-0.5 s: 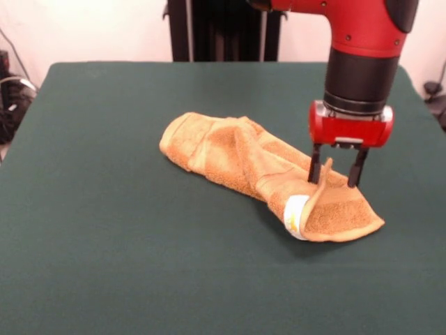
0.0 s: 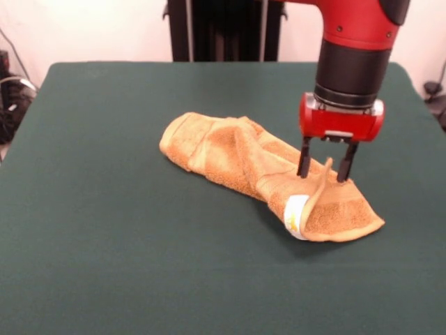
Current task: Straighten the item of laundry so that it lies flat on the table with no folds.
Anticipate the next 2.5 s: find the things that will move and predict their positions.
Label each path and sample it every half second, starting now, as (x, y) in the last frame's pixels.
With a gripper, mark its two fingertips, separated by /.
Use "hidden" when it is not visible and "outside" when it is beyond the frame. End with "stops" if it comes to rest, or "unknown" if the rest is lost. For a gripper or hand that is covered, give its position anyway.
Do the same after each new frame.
gripper: (340, 180)/(310, 177) (331, 178)/(301, 174) (322, 180)/(293, 175) (321, 182)/(292, 177) (323, 179)/(293, 174) (327, 170)/(296, 166)

